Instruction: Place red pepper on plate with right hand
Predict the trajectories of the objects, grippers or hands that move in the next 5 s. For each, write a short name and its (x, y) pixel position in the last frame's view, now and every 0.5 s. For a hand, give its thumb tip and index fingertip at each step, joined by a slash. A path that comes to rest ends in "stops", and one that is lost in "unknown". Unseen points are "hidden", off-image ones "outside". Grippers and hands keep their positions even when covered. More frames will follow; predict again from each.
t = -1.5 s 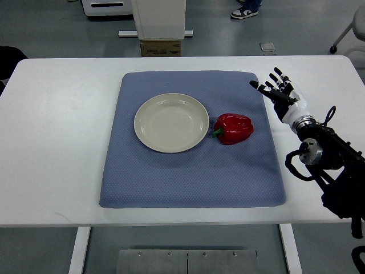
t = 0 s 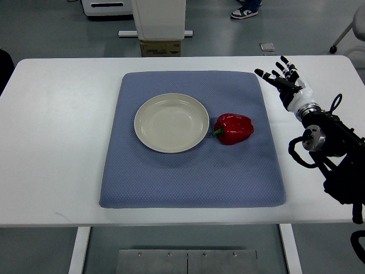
red bell pepper: (234, 129) (234, 129) (234, 129) (234, 129) (234, 129) (234, 129) (234, 129) (234, 129) (233, 126) (228, 120) (207, 118)
right robot hand: (255, 71)/(277, 63) (254, 72)/(275, 65) (249, 81)/(270, 71) (251, 79)/(268, 60) (239, 96)/(241, 59) (230, 114)/(218, 63) (231, 134)/(209, 86) (228, 142)/(206, 101) (230, 140)/(212, 114) (222, 133)/(209, 110) (199, 129)/(188, 107)

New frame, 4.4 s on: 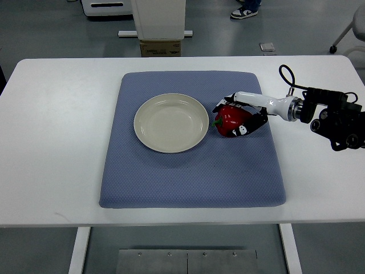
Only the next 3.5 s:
red bell pepper: (233, 121) (212, 118) (191, 116) (174, 115) (174, 121) stops
right robot hand: (228, 134)/(213, 111) (205, 130)/(193, 108) (182, 126)/(172, 104) (164, 125)/(156, 100) (165, 127)/(158, 86) (171, 103)/(173, 58) (217, 84)/(237, 53) (253, 85)/(279, 65)

